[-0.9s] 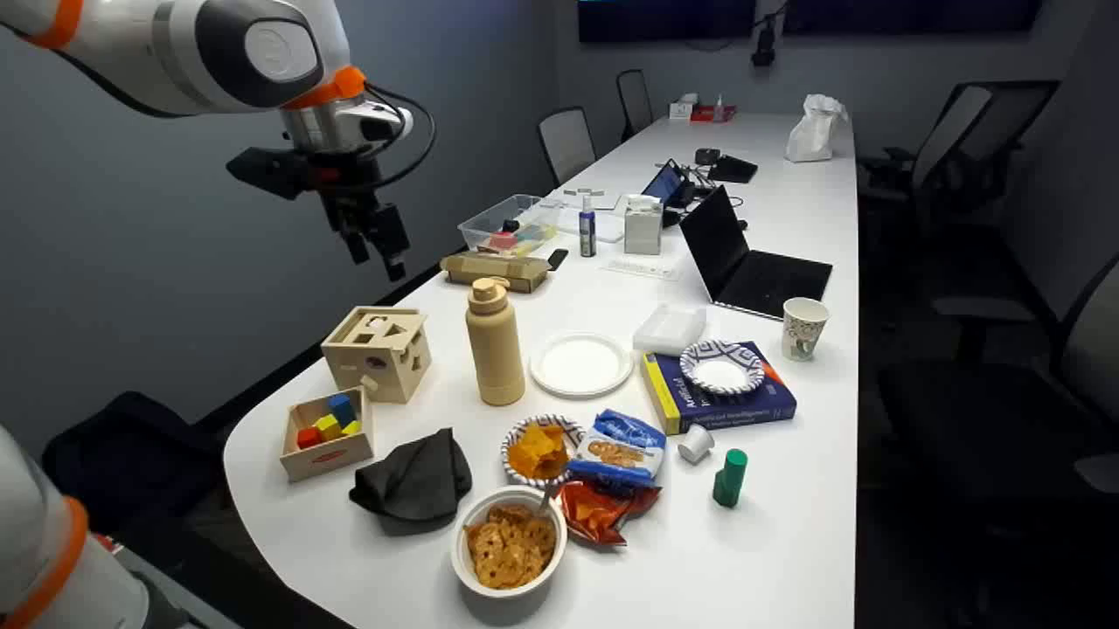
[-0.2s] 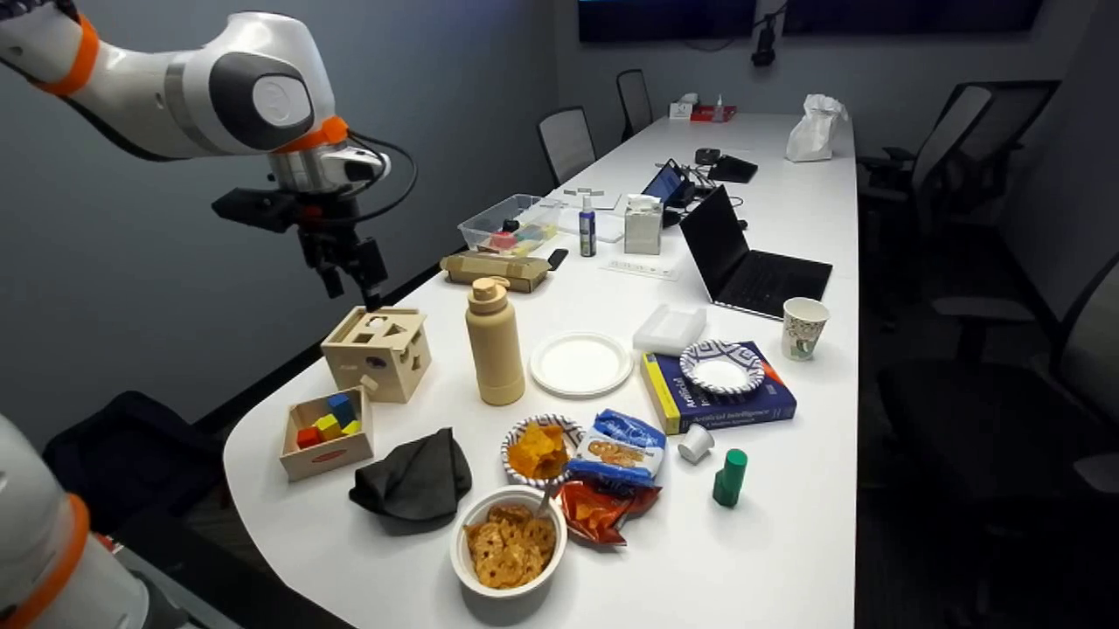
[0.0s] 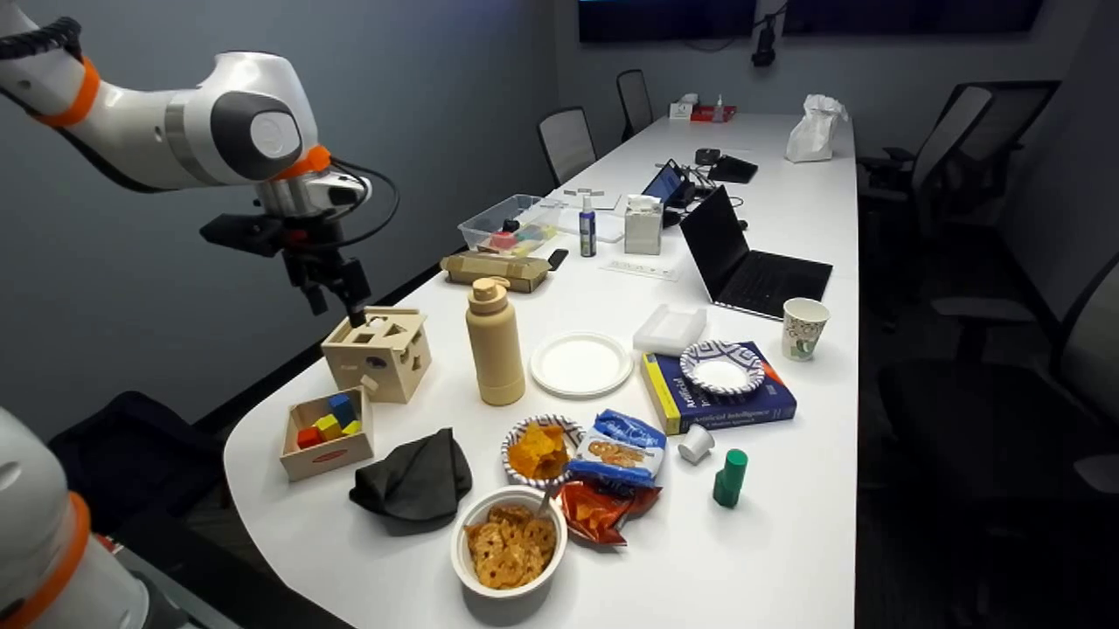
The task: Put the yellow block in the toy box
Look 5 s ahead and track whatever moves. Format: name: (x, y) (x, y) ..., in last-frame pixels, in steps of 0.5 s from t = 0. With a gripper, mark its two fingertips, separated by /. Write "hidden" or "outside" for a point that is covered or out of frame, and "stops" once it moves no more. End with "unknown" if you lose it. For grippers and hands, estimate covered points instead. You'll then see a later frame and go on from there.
yellow block: (327, 428) (327, 428) (327, 428) (327, 428) (327, 428) (327, 428) (327, 428) (328, 428) (330, 427) (333, 412) (338, 362)
gripper: (361, 325)/(324, 314) (358, 365)/(322, 351) (345, 406)/(311, 388) (335, 427)/(307, 404) (333, 440)/(306, 416) (333, 440)/(306, 416) (334, 441)/(307, 417) (333, 438)/(317, 424) (333, 434)/(323, 426) (336, 418)/(325, 412) (345, 364)/(330, 363)

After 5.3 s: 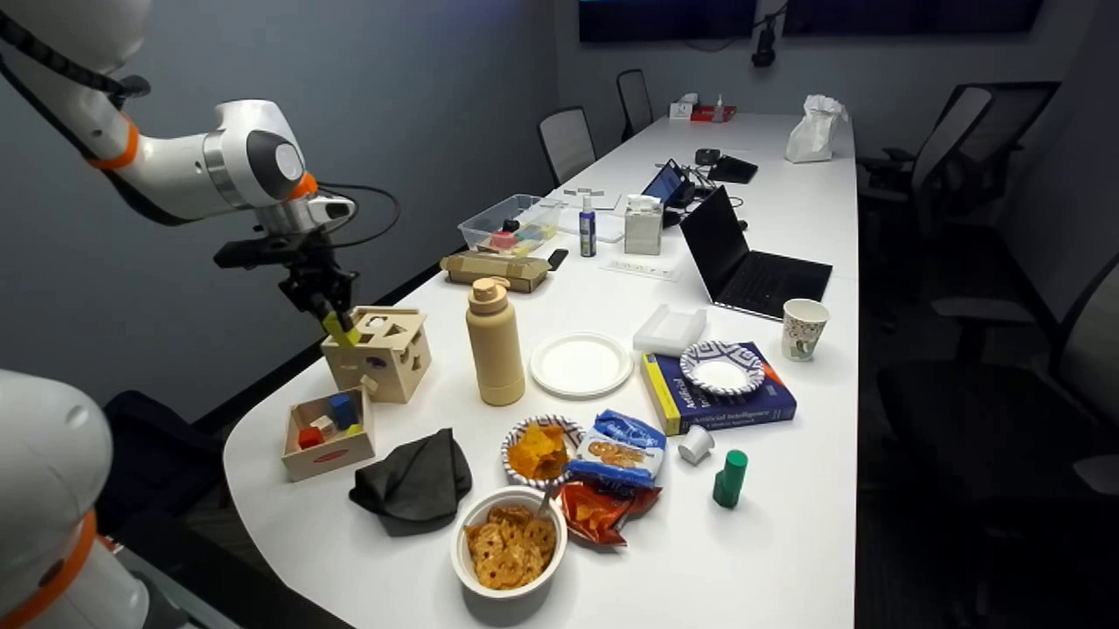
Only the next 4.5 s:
yellow block: (341, 328) (350, 319) (359, 310) (354, 316) (350, 322) (352, 325) (355, 325) (357, 325) (358, 326) (353, 334)
gripper: (350, 328)/(334, 330) (359, 300)/(342, 302) (371, 307)/(354, 309) (365, 315)/(349, 316) (357, 322)/(342, 321) (365, 326)/(350, 324) (367, 328)/(353, 326) (366, 326)/(353, 324) (366, 326)/(352, 324) (363, 335)/(349, 333)

